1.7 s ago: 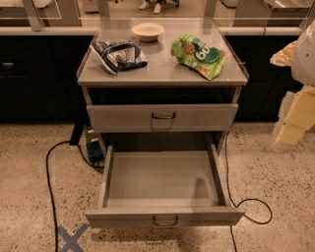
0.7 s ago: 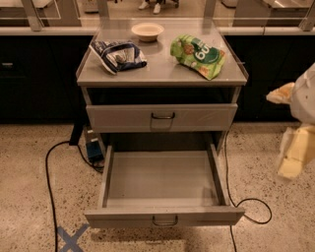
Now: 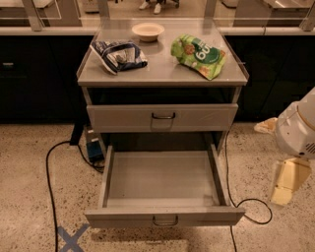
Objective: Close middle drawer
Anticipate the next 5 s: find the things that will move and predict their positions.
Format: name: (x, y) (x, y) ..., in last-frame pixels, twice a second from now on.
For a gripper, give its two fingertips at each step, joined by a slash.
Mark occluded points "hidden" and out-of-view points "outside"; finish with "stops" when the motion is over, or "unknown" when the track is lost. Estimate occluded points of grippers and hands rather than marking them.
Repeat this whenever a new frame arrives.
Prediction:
white gripper with yellow fingers: (255, 128)/(277, 205) (250, 150)/(260, 197) (237, 177)/(241, 199) (225, 200)/(227, 206) (221, 208)/(223, 214) (210, 224)/(212, 230) (199, 243)/(201, 249) (196, 242)/(198, 248) (179, 233)/(181, 238) (173, 228)/(175, 232) (170, 220)/(172, 224)

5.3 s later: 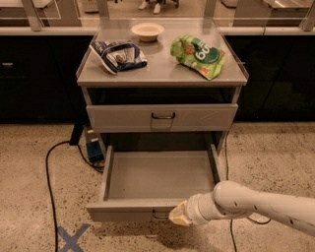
gray drawer with dark handle: (162, 178) (163, 178) (163, 174) (162, 173) (162, 173) (162, 169) (162, 160) (162, 160) (162, 157) (162, 152) (162, 152)
white gripper with yellow fingers: (169, 215)/(171, 219) (170, 214)/(172, 218) (171, 206)/(172, 210) (174, 205)/(175, 209) (175, 205)/(177, 209) (176, 201)/(177, 205) (175, 194)/(177, 197) (175, 192)/(176, 196) (173, 186)/(174, 190) (167, 174)/(169, 178) (168, 174)/(169, 177)

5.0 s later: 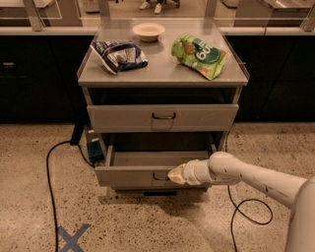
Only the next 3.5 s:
gray drawer with dark handle: (162, 152) (162, 150) (162, 149) (162, 149) (162, 149) (162, 148) (162, 146) (162, 141)
white gripper with yellow fingers: (168, 174)/(169, 177) (167, 164)/(169, 168) (168, 160)/(170, 164) (173, 165)/(174, 168) (175, 170)/(177, 173) (176, 171)/(178, 174) (176, 168)/(178, 171) (175, 160)/(177, 163)

